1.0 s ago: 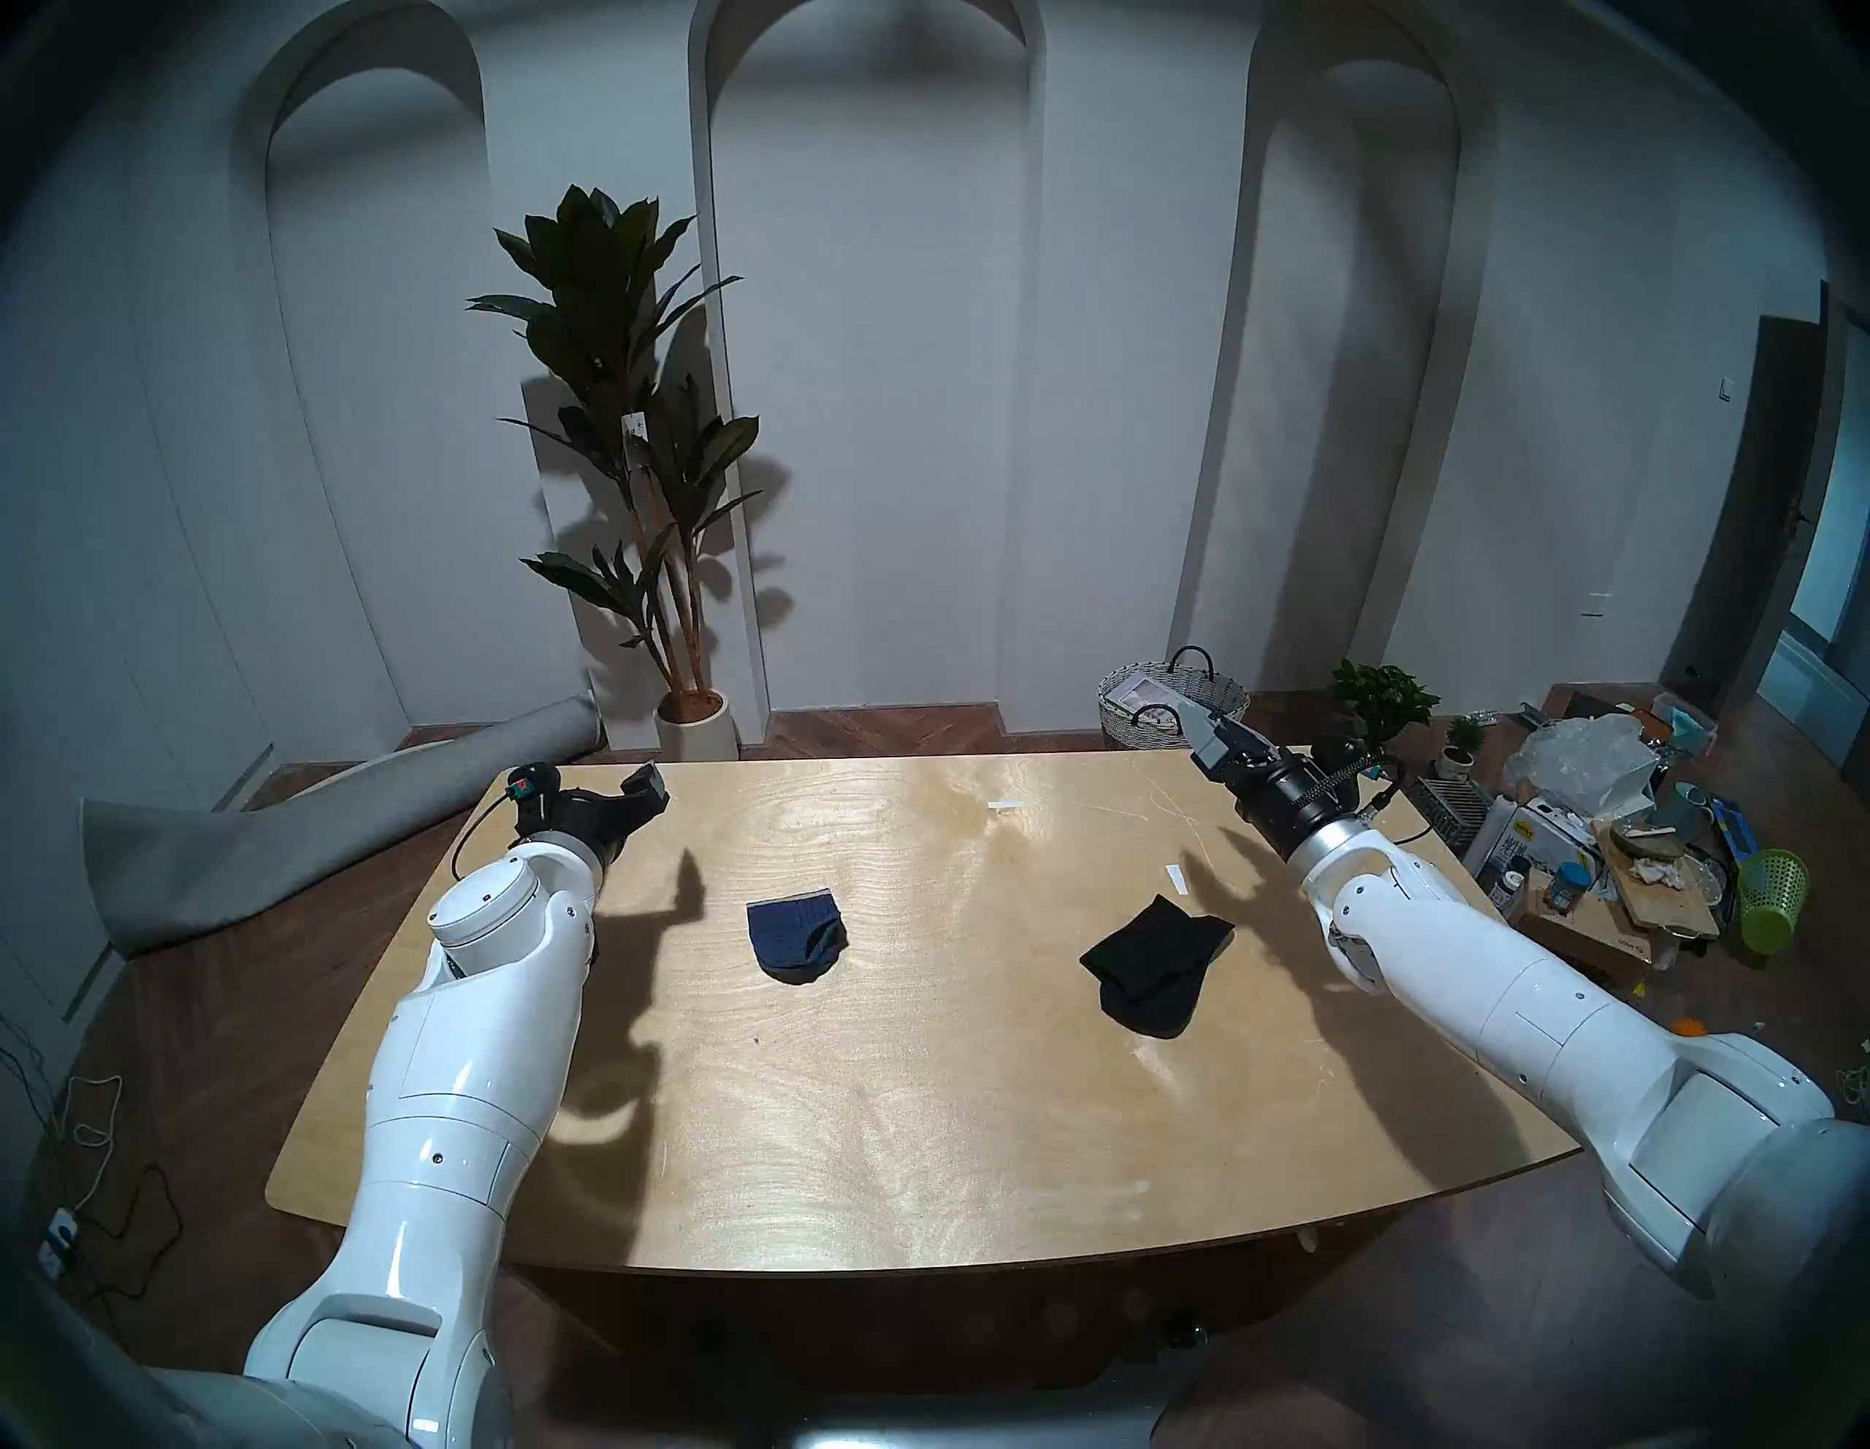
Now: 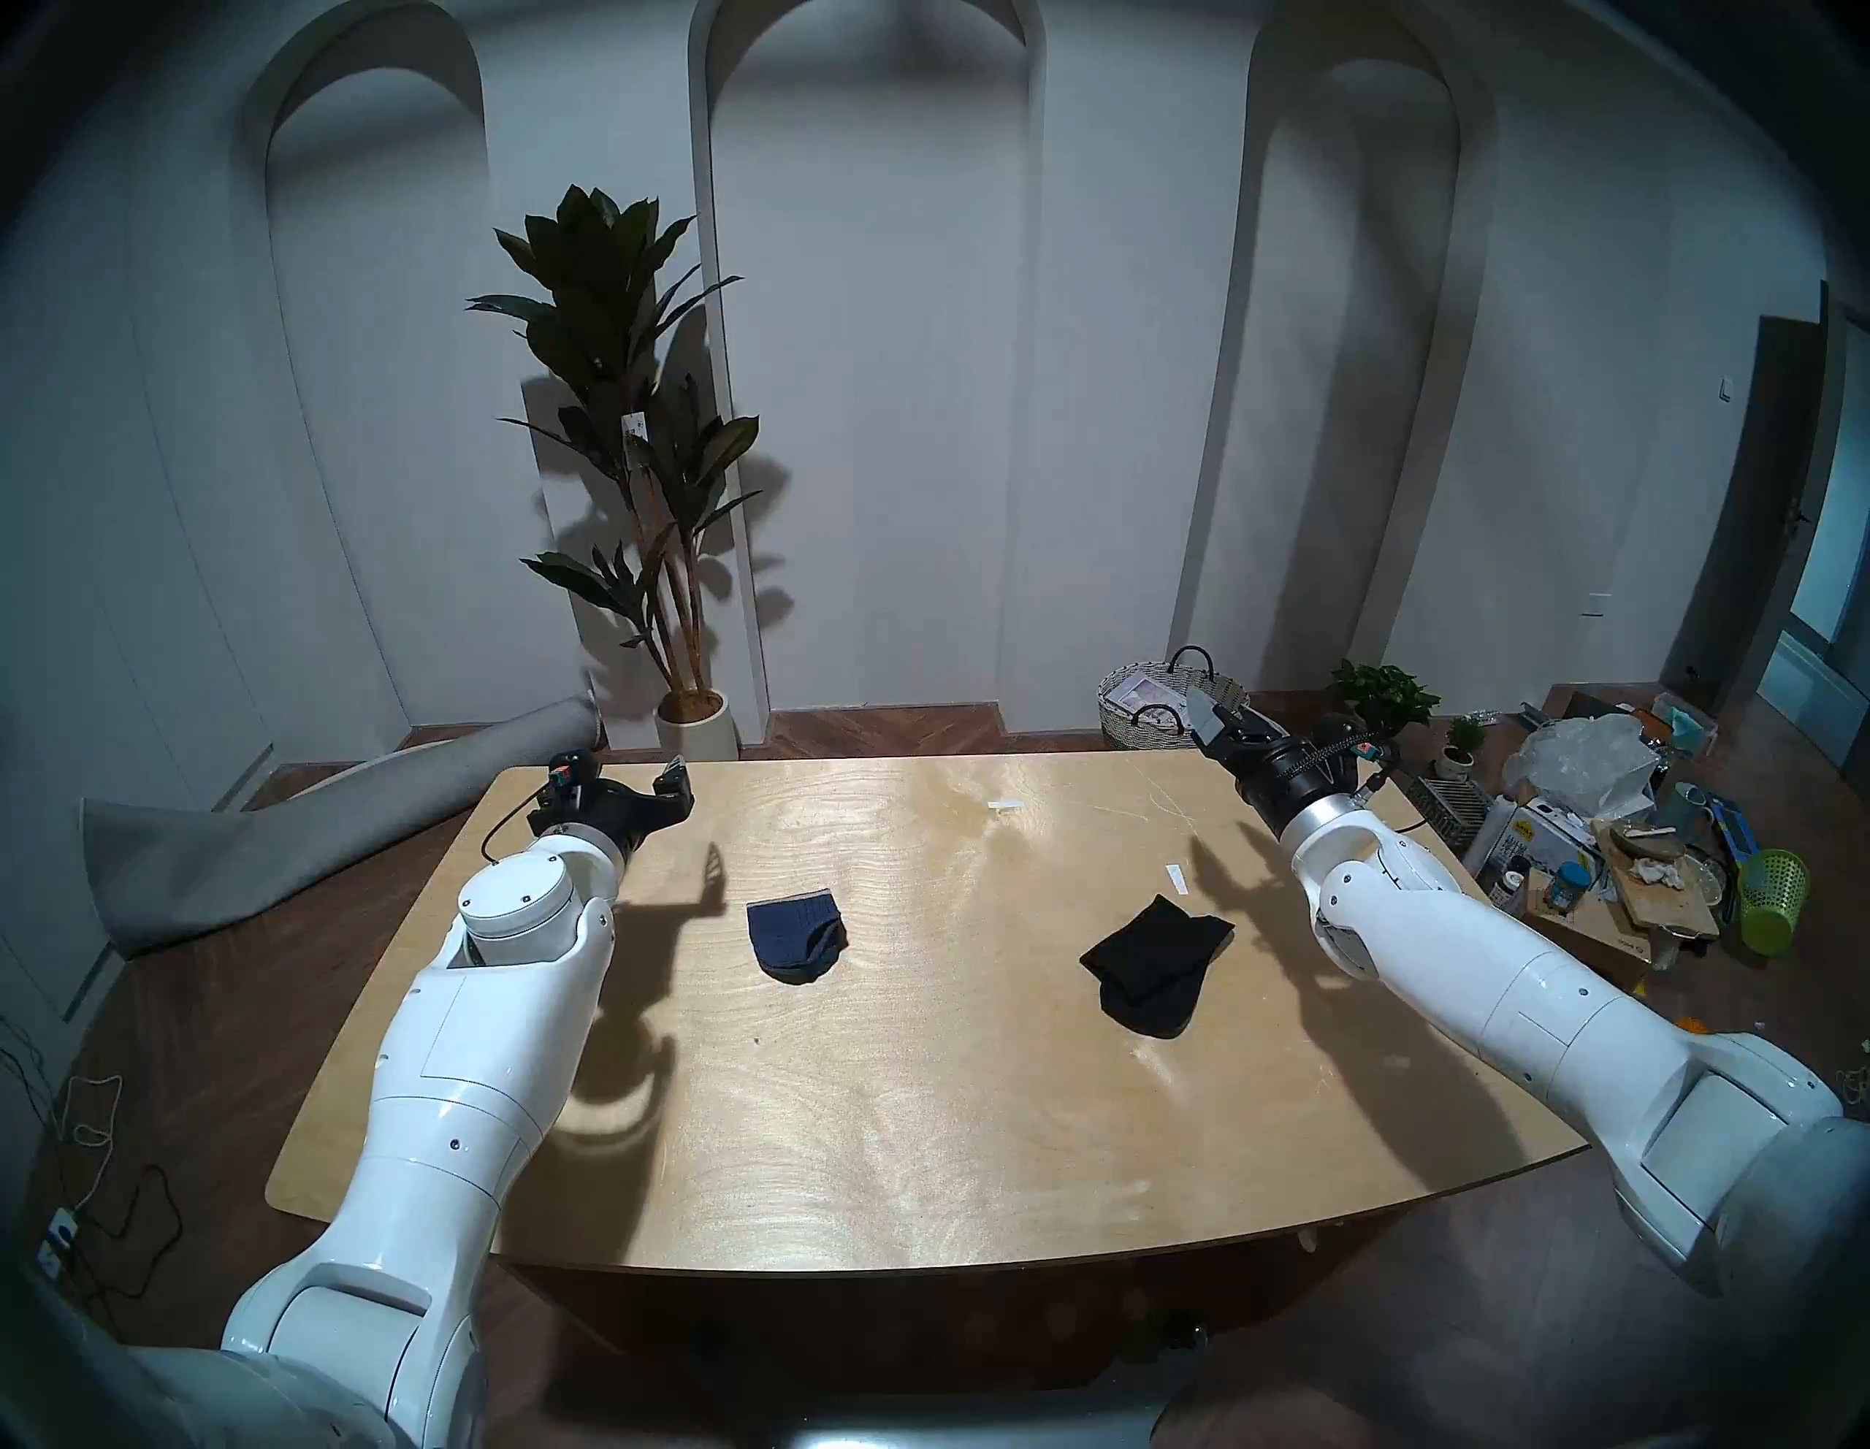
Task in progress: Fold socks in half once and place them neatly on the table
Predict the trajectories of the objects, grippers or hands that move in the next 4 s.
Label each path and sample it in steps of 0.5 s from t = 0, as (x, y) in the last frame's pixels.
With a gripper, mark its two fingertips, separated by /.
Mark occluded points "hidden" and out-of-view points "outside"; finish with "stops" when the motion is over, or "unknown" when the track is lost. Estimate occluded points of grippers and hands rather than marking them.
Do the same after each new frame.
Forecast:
robot's left gripper: (605, 766)/(677, 759) (607, 762)/(680, 758) (606, 755)/(679, 754) (613, 749)/(686, 751) (615, 739)/(689, 743) (614, 738)/(686, 739) (633, 730)/(705, 734) (659, 715)/(730, 722) (659, 712)/(729, 714)
robot's right gripper: (1238, 704)/(1191, 685) (1211, 708)/(1160, 689) (1233, 701)/(1177, 680) (1281, 684)/(1217, 665) (1289, 682)/(1217, 669) (1295, 691)/(1217, 688) (1332, 678)/(1252, 681) (1295, 686)/(1219, 684) (1275, 678)/(1201, 672)

